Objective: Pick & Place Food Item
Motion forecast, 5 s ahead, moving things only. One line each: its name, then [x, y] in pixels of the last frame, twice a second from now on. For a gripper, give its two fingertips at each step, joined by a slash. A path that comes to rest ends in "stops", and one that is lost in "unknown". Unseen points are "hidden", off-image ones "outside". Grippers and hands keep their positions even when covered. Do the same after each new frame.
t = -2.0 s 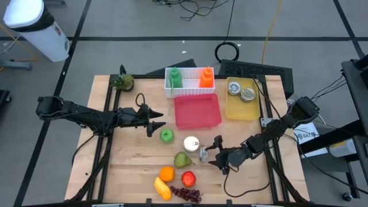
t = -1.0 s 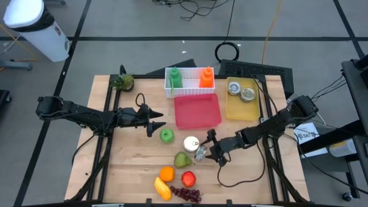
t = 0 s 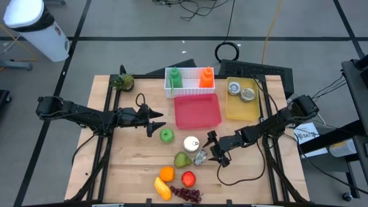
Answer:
silver can with pale label: [200, 158] [197, 163] [197, 162] [202, 158] [202, 154] [202, 151] [209, 124] [239, 79] [231, 81] stops
robot's right gripper: [207, 159]/[202, 148] [211, 167]/[205, 156] [203, 159]/[198, 147] [204, 162]/[198, 151] [206, 160]/[201, 151] [204, 158]/[201, 152] [209, 124]/[210, 118] [237, 79]/[243, 78] [231, 79]/[235, 79] [229, 84]/[235, 83] [229, 81]/[239, 79]

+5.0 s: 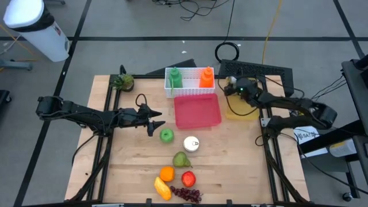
robot's right gripper: [229, 81]/[239, 79] [233, 74]/[243, 71] [230, 79]/[240, 76] [232, 81]/[240, 78] [235, 83]/[240, 80] [235, 83]/[239, 81] [234, 81]/[238, 80] [235, 86]/[239, 85] [238, 84]/[244, 83] [234, 84]/[239, 83] [216, 112]/[215, 108]

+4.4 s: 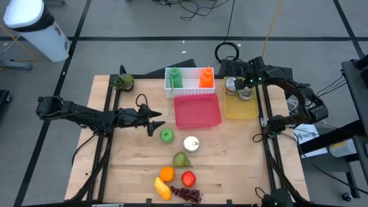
can with blue label: [191, 144] [191, 144] [191, 144] [193, 143] [198, 141] [203, 139] [204, 139] [201, 143] [198, 148] [195, 150] [199, 150]
robot's right gripper: [236, 84]/[241, 83] [219, 100]/[220, 96] [207, 139]/[206, 135] [197, 140]/[197, 140] [200, 143]/[200, 143] [209, 146]/[209, 146] [212, 136]/[212, 135] [209, 142]/[210, 133] [205, 152]/[204, 143] [204, 150]/[204, 141] [203, 153]/[202, 141]

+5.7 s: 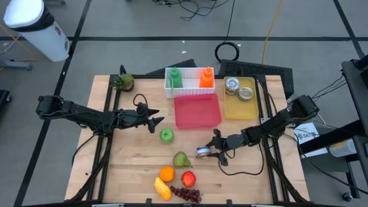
can with blue label: [204, 152] [229, 112] [249, 87] [249, 88] [246, 90] [243, 91] [243, 91] [242, 90] [242, 91] stops
robot's right gripper: [205, 155]/[204, 147] [219, 117]/[222, 110] [251, 85]/[258, 84] [248, 84]/[254, 84] [246, 87]/[252, 88] [244, 90]/[248, 89] [242, 92]/[251, 91] [243, 91]/[251, 90] [244, 87]/[251, 85] [245, 87]/[250, 86] [244, 89]/[250, 89]

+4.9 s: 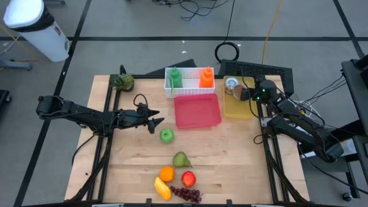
robot's left gripper: [160, 112]/[164, 119] [160, 112]/[164, 119] [160, 112]/[164, 119] [160, 112]/[164, 119] [160, 112]/[164, 119] [160, 112]/[164, 119] [160, 112]/[164, 119] [160, 112]/[164, 119] [163, 121]/[165, 129] [164, 123]/[166, 135] [166, 127]/[167, 139]
robot's right gripper: [244, 87]/[249, 87] [244, 92]/[252, 91] [239, 95]/[246, 93] [225, 104]/[227, 100] [227, 126]/[227, 123] [233, 126]/[233, 126] [234, 129]/[234, 129] [231, 125]/[231, 125] stops

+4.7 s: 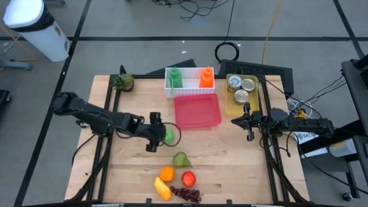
green apple: [167, 135] [168, 135] [168, 135] [169, 134] [170, 132] [178, 115] [181, 108] [177, 108] stops
pink tray: [198, 111] [198, 111] [198, 111] [198, 111] [198, 111] [198, 111] [198, 111] [192, 111] stops
robot's left gripper: [166, 126]/[165, 138] [164, 125]/[168, 137] [165, 128]/[168, 141] [167, 130]/[170, 143] [167, 130]/[170, 139] [174, 109]/[178, 119] [178, 100]/[182, 109] [173, 104]/[176, 113] [174, 99]/[178, 107] stops

